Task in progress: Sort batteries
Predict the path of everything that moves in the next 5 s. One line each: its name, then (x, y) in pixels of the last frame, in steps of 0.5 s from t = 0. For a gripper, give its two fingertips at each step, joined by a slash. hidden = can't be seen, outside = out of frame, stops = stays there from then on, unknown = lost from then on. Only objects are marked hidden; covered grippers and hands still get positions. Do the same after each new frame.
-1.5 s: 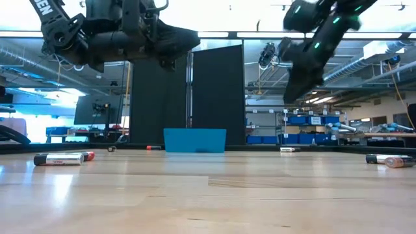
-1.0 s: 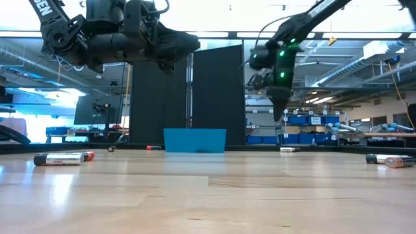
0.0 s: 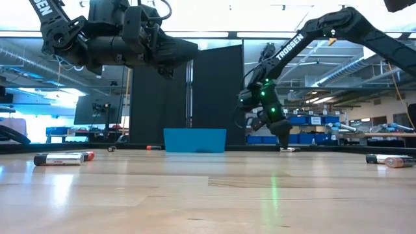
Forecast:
silver and black battery: (287, 150) (288, 150) (288, 150) (288, 150) (289, 149) (289, 148) (275, 130) (246, 94) (279, 64) (355, 42) hidden
robot's right gripper: (286, 148)/(285, 146) (284, 149)/(283, 148) (284, 149)/(283, 148) (284, 150)/(283, 148) (288, 151)/(287, 150) (289, 150)/(288, 149) (277, 134)/(277, 133) (241, 92)/(242, 92) (229, 58)/(230, 60) (331, 38)/(332, 42) outside

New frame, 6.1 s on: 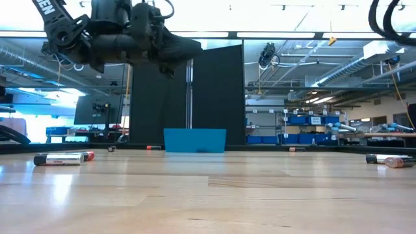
red and black battery: (154, 148) (154, 148) (154, 148) (154, 148) (154, 148) (154, 148) (154, 148) (154, 148) (154, 148) (149, 148) (138, 148)
robot's left gripper: (201, 50)/(200, 45) (205, 66)/(205, 66) (176, 91)/(176, 91) (151, 118)/(151, 118) (149, 137)/(149, 137) (152, 139)/(151, 140) (156, 139)/(156, 139) (158, 144)/(158, 144) (154, 142)/(154, 142) (152, 148)/(152, 148) (151, 135)/(151, 135)
robot's right gripper: outside outside (371, 60)/(371, 60) (315, 56)/(314, 56) stops

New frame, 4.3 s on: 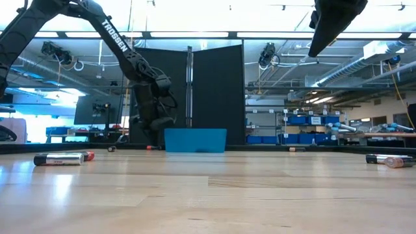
red and black battery: (154, 148) (141, 148) (133, 148) (126, 148) (121, 148) (120, 148) (119, 148) (122, 137) (118, 101) (79, 85) (52, 85)
dark battery: (112, 149) (112, 149) (112, 149) (111, 149) (109, 149) stops
robot's left gripper: (154, 145)/(154, 145) (151, 143)/(151, 143) (140, 126)/(140, 126) (138, 134)/(136, 134) (129, 148)/(123, 150) (127, 147)/(122, 150) (121, 150)/(117, 152) (131, 138)/(130, 139) (126, 100)/(126, 99) (90, 78)/(90, 77) (62, 87)/(62, 86)
robot's right gripper: (314, 56)/(314, 56) (314, 56)/(314, 56) (314, 56)/(314, 56) (316, 56)/(316, 56) (316, 56)/(316, 56) (317, 55)/(317, 56) (318, 55)/(318, 56) (311, 56)/(311, 56) (258, 85)/(258, 85) (226, 94)/(226, 94) (213, 122)/(213, 121)

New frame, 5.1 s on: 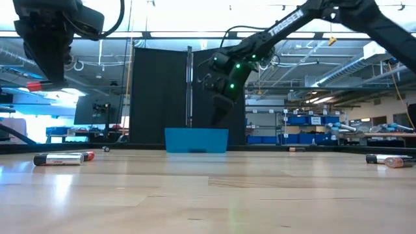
robot's left gripper: (59, 87)/(60, 85) (57, 85)/(58, 84) (52, 85)/(52, 83) outside outside outside outside outside (83, 96)/(82, 96) (58, 126)/(48, 122) (56, 151)/(42, 150)
robot's right gripper: (212, 123)/(212, 123) (223, 131)/(223, 131) (224, 119)/(224, 119) (226, 88)/(226, 88) (257, 78)/(257, 78) (270, 81)/(270, 82) (270, 81)/(270, 81) (269, 77)/(269, 77) (278, 67)/(278, 67) (287, 65)/(287, 65) (288, 64)/(288, 65)

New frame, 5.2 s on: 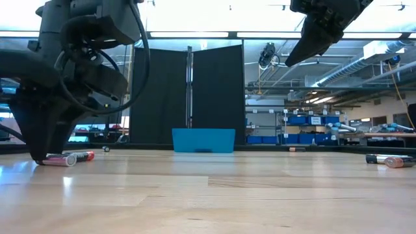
silver and black battery: (56, 160) (58, 159) (86, 129) (187, 74) (226, 51) (244, 38) (246, 34) (263, 31) (341, 36) hidden hidden
robot's left gripper: (53, 157)/(39, 157) (47, 170)/(32, 170) (78, 132)/(75, 131) (191, 88)/(190, 86) (234, 40)/(233, 37) (246, 39)/(245, 36) (246, 37)/(245, 33) (247, 53)/(246, 45) (244, 63)/(245, 57) (239, 66)/(240, 62) (238, 66)/(239, 62)
robot's right gripper: (288, 65)/(288, 65) (289, 65)/(289, 66) (287, 66)/(287, 66) (260, 58)/(260, 58) (243, 31)/(243, 39) (240, 21)/(240, 32) (239, 25)/(239, 30) (244, 16)/(244, 21) (306, 31)/(306, 36) outside outside

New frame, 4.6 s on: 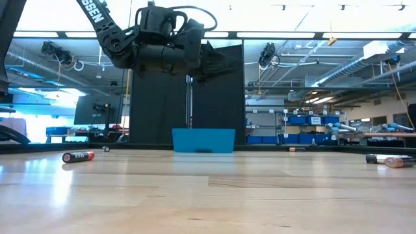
robot's left gripper: (239, 67)/(240, 62) (238, 66)/(239, 62) (238, 66)/(239, 61) (238, 66)/(239, 61) (238, 64)/(239, 60) (235, 61)/(235, 61) (222, 71)/(222, 71) stops
robot's right gripper: outside outside outside outside (392, 40)/(392, 41) (283, 91)/(283, 91) (291, 130)/(291, 130) (293, 142)/(293, 142) (296, 143)/(296, 143) (292, 144)/(292, 144) (293, 146)/(293, 146)

